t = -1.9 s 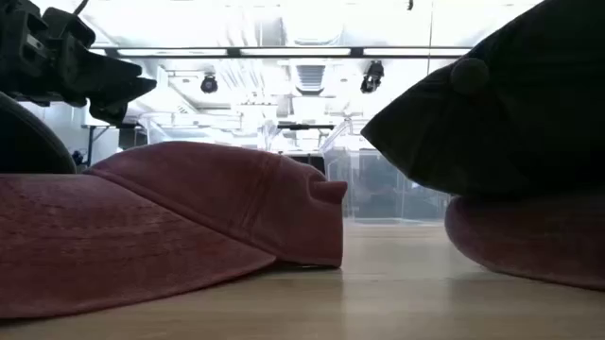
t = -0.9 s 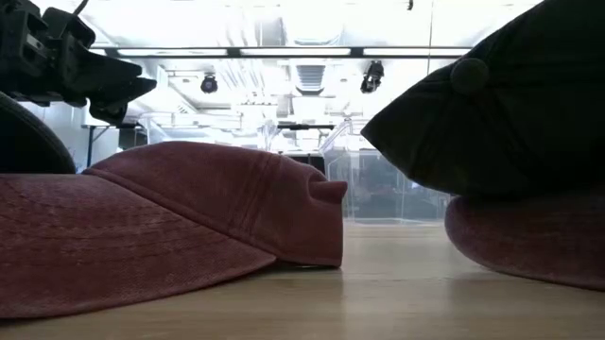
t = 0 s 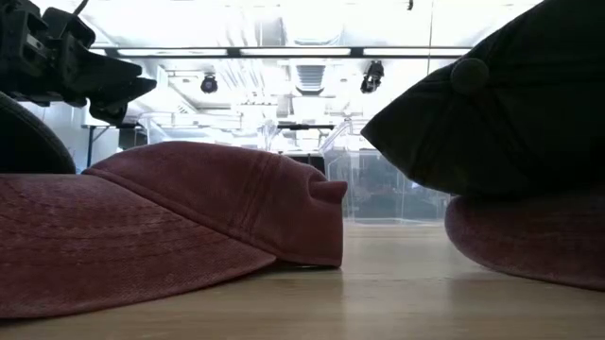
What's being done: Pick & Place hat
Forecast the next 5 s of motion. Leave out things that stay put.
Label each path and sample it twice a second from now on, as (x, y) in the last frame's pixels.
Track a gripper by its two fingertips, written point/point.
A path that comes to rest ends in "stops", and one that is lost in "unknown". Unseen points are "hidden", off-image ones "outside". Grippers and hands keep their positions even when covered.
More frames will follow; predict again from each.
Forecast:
dark green cap: (506, 109) (506, 109) (506, 109) (506, 109) (506, 109) (494, 101) (435, 61) (387, 68) (369, 138) (369, 175) (369, 175)
left gripper: (142, 69)/(157, 83) (142, 69)/(157, 83) (142, 69)/(157, 83) (142, 69)/(157, 83) (142, 69)/(157, 83) (142, 69)/(157, 83) (142, 69)/(157, 83) (142, 69)/(157, 83) (141, 53)/(156, 74) (128, 14)/(150, 43) (113, 0)/(143, 17)
right gripper: outside outside (512, 7)/(525, 47) (529, 38)/(548, 71) outside outside outside (396, 38)/(402, 44) (366, 78)/(375, 86) (354, 47)/(372, 64) (342, 11)/(362, 45)

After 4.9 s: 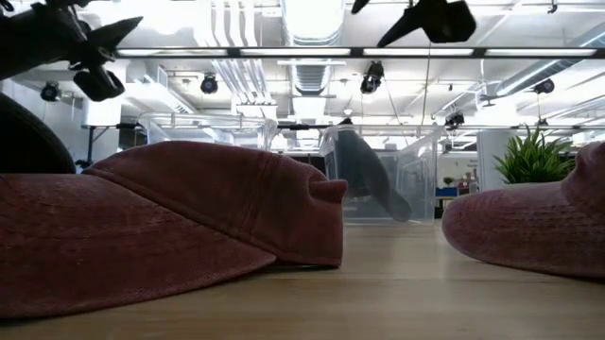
dark green cap: (25, 151) (25, 151) (25, 152) (43, 156) (90, 142) (98, 120) (200, 75) (363, 57) (383, 115) (389, 132) (389, 132)
faded red cap: (161, 225) (161, 225) (161, 225) (181, 223) (240, 218) (249, 215) stops
clear plastic bin: (208, 168) (208, 168) (208, 168) (212, 168) (228, 169) (233, 170) stops
right gripper: (353, 12)/(378, 46) (299, 5)/(300, 38) (243, 0)/(224, 29) (181, 1)/(164, 39) (102, 13)/(149, 96) (102, 20)/(179, 59) (268, 6)/(278, 16) (383, 26)/(390, 27) (388, 77)/(397, 80) (380, 93)/(399, 94) (394, 56)/(411, 64)

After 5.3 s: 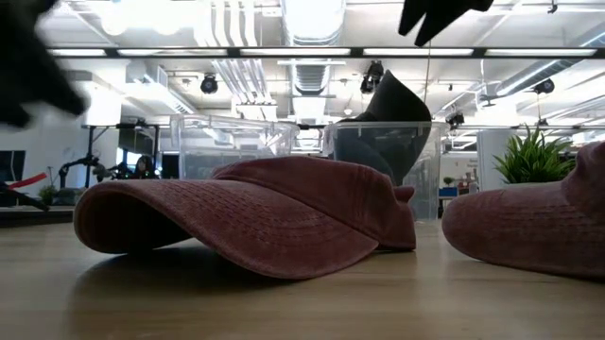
faded red cap: (248, 215) (248, 215) (287, 214) (309, 212) (313, 212) (317, 212) (317, 212) (328, 210) (357, 209) (368, 196) (343, 106)
faded red cap: (537, 221) (537, 221) (537, 221) (537, 221) (537, 221) (537, 221) (537, 221) (537, 221) (541, 222) (548, 225) (554, 229)
left gripper: (83, 110)/(26, 123) (109, 132)/(62, 162) (171, 176)/(156, 215) (206, 166)/(202, 201) (218, 160)/(213, 193) (230, 150)/(227, 178) (194, 154)/(184, 184) (204, 174)/(203, 199) (246, 186)/(247, 204) (276, 166)/(273, 181) (273, 65)/(273, 73)
right gripper: (402, 34)/(418, 45) (412, 25)/(426, 39) (430, 26)/(441, 35) (424, 74)/(438, 80) (386, 154)/(406, 162) (386, 189)/(399, 191) (373, 190)/(388, 192) (371, 191)/(386, 193) (375, 190)/(386, 192) (377, 177)/(385, 178) (370, 98)/(386, 100)

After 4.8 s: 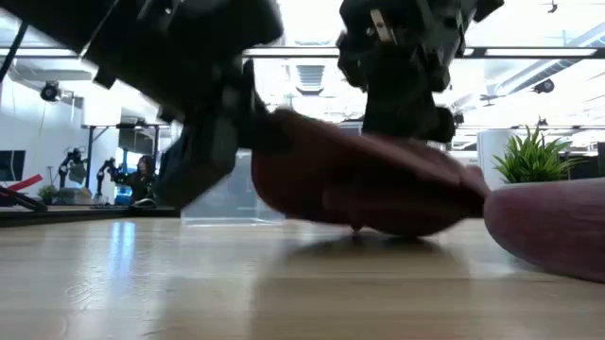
faded red cap: (367, 178) (311, 34) (267, 45) (215, 102) (191, 164) (195, 180) stops
faded red cap: (554, 229) (554, 229) (554, 229) (554, 229) (554, 229) (554, 229) (554, 229) (499, 213) (430, 194) (433, 199) (436, 200)
clear plastic bin: (233, 170) (233, 170) (233, 170) (233, 170) (210, 168) (204, 168) stops
left gripper: (285, 130)/(285, 145) (255, 0)/(255, 0) (229, 9)/(228, 9) (193, 53)/(189, 55) (186, 90)/(177, 93) outside outside outside (281, 17)/(268, 50) (267, 109)/(249, 138) (254, 188)/(231, 210)
right gripper: (376, 159)/(384, 160) (364, 38)/(388, 40) outside outside (437, 11)/(446, 30) outside outside outside outside outside outside

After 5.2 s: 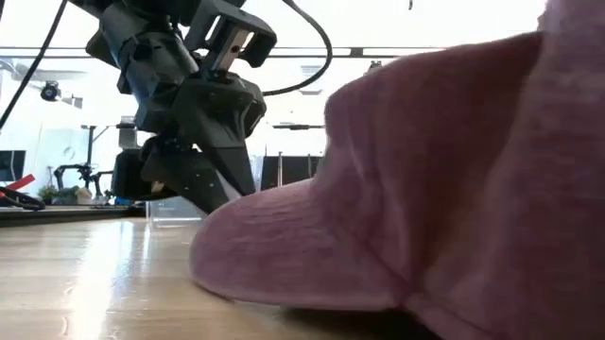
faded red cap: (197, 181) (197, 181) (197, 181) (197, 181) (197, 181) (197, 181) (181, 172) (213, 187) stops
faded red cap: (440, 194) (454, 212) (440, 196) (378, 200) (263, 11) (217, 68) (144, 127) (190, 119) (206, 134) (212, 144) (212, 144)
clear plastic bin: (204, 168) (204, 168) (204, 168) (204, 168) (204, 168) (204, 168) (172, 162) (206, 168) stops
left gripper: (252, 198)/(227, 215) (324, 133)/(301, 170) (351, 92)/(307, 127) (289, 93)/(272, 99) outside (200, 26)/(191, 21) (159, 111)/(153, 108) (189, 75)/(183, 71) outside outside outside
right gripper: outside (548, 161)/(562, 170) (501, 161)/(515, 170) (572, 142)/(594, 146) (510, 0)/(501, 0) (501, 0)/(492, 0) (496, 0)/(487, 13) (496, 0)/(487, 14) (499, 0)/(490, 6) outside outside

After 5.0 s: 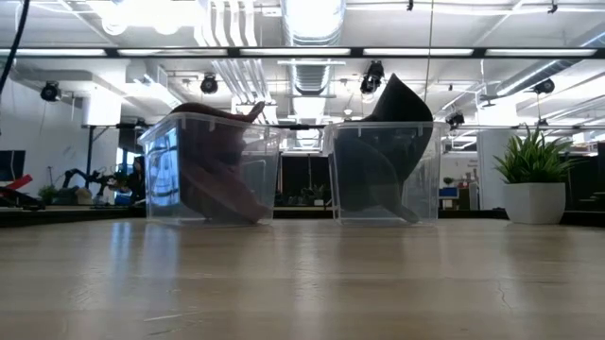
left gripper: outside outside outside (126, 11)/(140, 37) (140, 40)/(151, 65) (148, 66)/(156, 81) (155, 78)/(162, 90) stops
right gripper: outside outside outside (488, 29)/(483, 58) (486, 36)/(482, 62) (486, 37)/(482, 63) (486, 37)/(482, 63) (486, 37)/(482, 63) (486, 37)/(482, 63) (490, 42)/(481, 67) (496, 49)/(480, 71)

